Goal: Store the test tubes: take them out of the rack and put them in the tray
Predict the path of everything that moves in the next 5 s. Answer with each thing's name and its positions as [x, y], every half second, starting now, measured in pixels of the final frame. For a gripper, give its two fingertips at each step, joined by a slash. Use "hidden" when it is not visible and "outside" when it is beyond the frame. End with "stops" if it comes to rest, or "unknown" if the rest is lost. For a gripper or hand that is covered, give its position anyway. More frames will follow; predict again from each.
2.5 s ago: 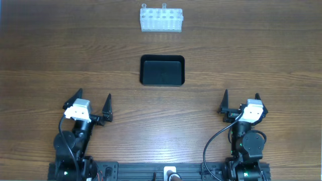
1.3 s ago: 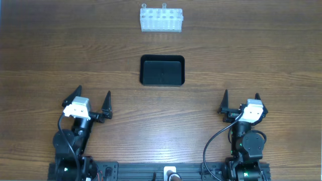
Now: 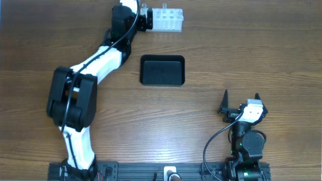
clear test tube: [144, 14] hidden hidden hidden hidden hidden hidden hidden hidden hidden [147, 69]
robot's left gripper: [128, 3]/[151, 6] [131, 3]/[153, 5] [135, 5]/[150, 6] [139, 6]/[149, 6] [143, 5]/[148, 6] [144, 5]/[147, 6] [145, 5]/[147, 6] outside [141, 7]/[144, 7] [145, 47]/[148, 47] [146, 55]/[149, 55]

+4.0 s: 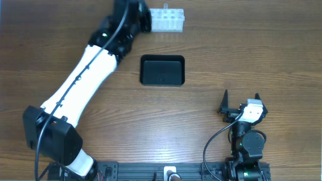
robot's left gripper: [141, 7]/[144, 7] [145, 47]/[148, 47] [146, 55]/[149, 55] [147, 60]/[151, 60] [147, 51]/[156, 51] [143, 2]/[166, 0] [149, 9]/[169, 9] [148, 9]/[167, 8] [153, 7]/[168, 7] [154, 7]/[167, 7] [157, 8]/[165, 8]

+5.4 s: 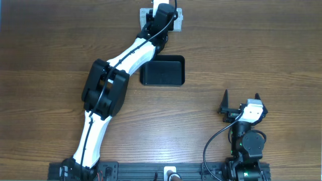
robot's left gripper: [158, 9]/[165, 9] [158, 10]/[164, 11] [160, 11]/[163, 11] [161, 11]/[163, 11] outside [155, 28]/[157, 28] [152, 52]/[155, 52] [154, 57]/[156, 57] [154, 59]/[156, 59] [152, 62]/[159, 62] [142, 35]/[164, 33]

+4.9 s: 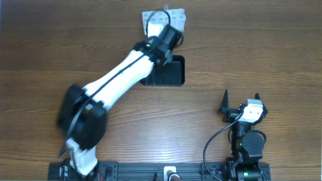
robot's left gripper: [146, 48]/[164, 47] [81, 17]/[112, 7] [57, 74]/[82, 63] [60, 89]/[83, 81] [64, 92]/[87, 86] [68, 94]/[90, 88] [68, 94]/[90, 88] [68, 94]/[90, 88] [68, 94]/[90, 88] [68, 94]/[93, 89] [69, 93]/[95, 90]

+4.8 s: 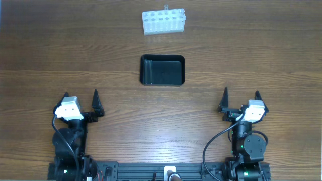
robot's right gripper: [227, 89]/[256, 92] [226, 64]/[258, 64] [158, 37]/[183, 30] [151, 19]/[175, 16] [154, 14]/[178, 12] [150, 10]/[173, 7] [150, 9]/[171, 6] [155, 8]/[170, 6] [158, 8]/[171, 6] [162, 6]/[167, 6] [164, 6]/[166, 6]

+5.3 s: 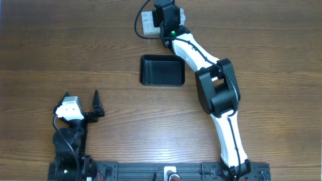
clear test tube: hidden hidden hidden [163, 70] [161, 71] [158, 72] [153, 72] stops
robot's right gripper: [164, 6]/[166, 6] outside [166, 39]/[168, 39] [161, 56]/[163, 56] [161, 61]/[163, 61] [156, 61]/[168, 61] [156, 18]/[179, 15] [170, 11]/[192, 7] [174, 13]/[191, 10] [178, 14]/[190, 14] [181, 14]/[187, 14]

